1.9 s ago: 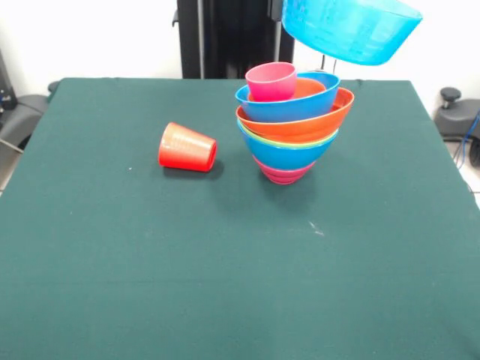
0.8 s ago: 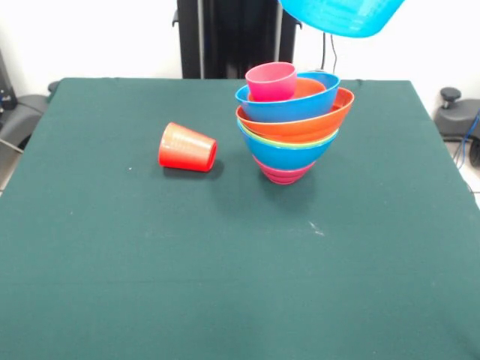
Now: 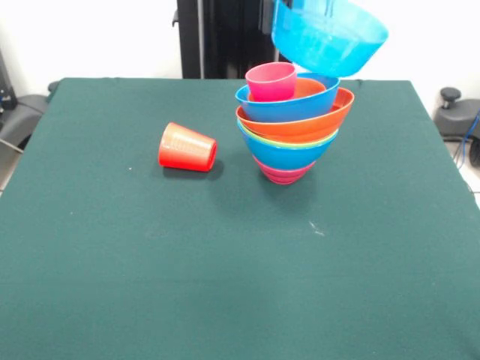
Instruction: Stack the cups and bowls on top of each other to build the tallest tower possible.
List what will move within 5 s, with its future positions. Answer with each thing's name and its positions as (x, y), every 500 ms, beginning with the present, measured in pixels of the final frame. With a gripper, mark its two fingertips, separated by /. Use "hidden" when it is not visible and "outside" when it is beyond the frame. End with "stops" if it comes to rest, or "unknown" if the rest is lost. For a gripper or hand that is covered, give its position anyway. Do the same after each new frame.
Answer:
translucent light blue bowl: (328, 33) (326, 43) (332, 34) (347, 28) (364, 25) (351, 25) (314, 28) (282, 36) (275, 42) (291, 40) (305, 34)
gripper: (276, 34)/(276, 34) (280, 44)/(280, 44) (285, 38)/(285, 38) (305, 34)/(305, 34) (323, 32)/(323, 32) (313, 33)/(313, 33) (274, 36)/(274, 36) (238, 43)/(238, 43) (236, 51)/(236, 51) (254, 50)/(254, 50) (269, 45)/(269, 45)

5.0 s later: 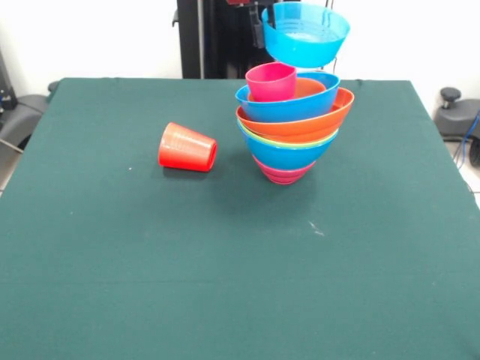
translucent light blue bowl: (305, 34) (306, 34) (301, 43) (298, 46) (298, 50) (303, 56) (301, 56) (298, 56) (296, 56) stops
gripper: (269, 45)/(269, 45) (271, 46)/(271, 46) (266, 54)/(266, 54) (262, 56)/(262, 56) (265, 62)/(265, 62) (271, 70)/(271, 70) (270, 70)/(270, 70) (267, 71)/(267, 71) (267, 72)/(267, 72) (266, 72)/(266, 72) (262, 72)/(262, 72)

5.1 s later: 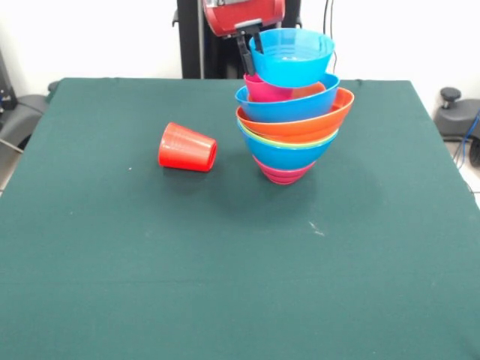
translucent light blue bowl: (292, 57) (285, 56) (281, 56) (282, 57) (284, 56) (285, 54) (287, 51) (283, 49) (277, 49) (272, 49) (272, 49)
gripper: (261, 72)/(261, 72) (253, 70)/(253, 70) (249, 70)/(249, 70) (252, 72)/(252, 72) (253, 71)/(253, 71) (255, 69)/(255, 69) (258, 67)/(258, 67) (255, 64)/(255, 64) (248, 64)/(248, 64) stops

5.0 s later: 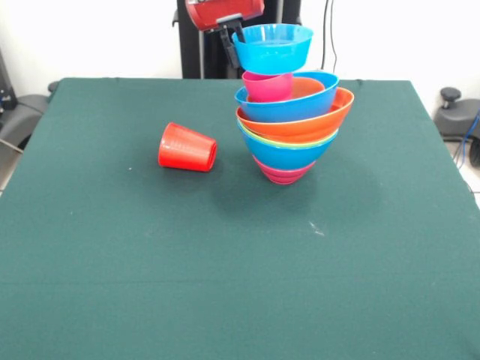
translucent light blue bowl: (272, 49) (277, 49) (288, 49) (293, 49) (292, 49) (290, 50) (290, 51) (288, 52) (285, 53) (280, 54) (264, 56)
gripper: (245, 64)/(245, 64) (248, 64)/(248, 64) (260, 64)/(260, 64) (265, 64)/(265, 64) (263, 64)/(263, 64) (262, 64)/(262, 64) (260, 65)/(260, 65) (259, 67)/(259, 67) (255, 67)/(255, 67) (252, 69)/(251, 70) (265, 67)/(238, 74)

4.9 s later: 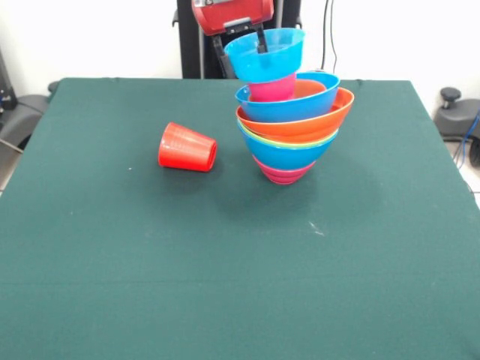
translucent light blue bowl: (265, 56) (260, 58) (260, 58) (262, 57) (270, 56) (282, 54) (285, 54) (282, 54) (279, 54) (275, 55) (273, 56)
gripper: (265, 67)/(238, 74) (265, 67)/(238, 74) (265, 67)/(238, 74) (267, 66)/(240, 73) (280, 64)/(252, 71) (298, 61)/(270, 68) (299, 61)/(272, 68) (294, 61)/(266, 68) (288, 61)/(260, 68) (284, 58)/(255, 64) (282, 57)/(253, 63)

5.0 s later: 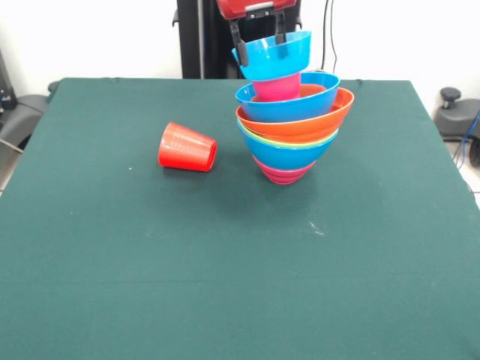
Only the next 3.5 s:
translucent light blue bowl: (273, 56) (274, 56) (277, 56) (281, 54) (227, 77) (225, 107) (224, 123) (225, 125)
gripper: (282, 57)/(253, 63) (285, 56)/(256, 62) (290, 53)/(261, 59) (291, 39)/(262, 45) (303, 38)/(272, 43) (316, 38)/(284, 43) (324, 31)/(291, 37) outside/(289, 2)

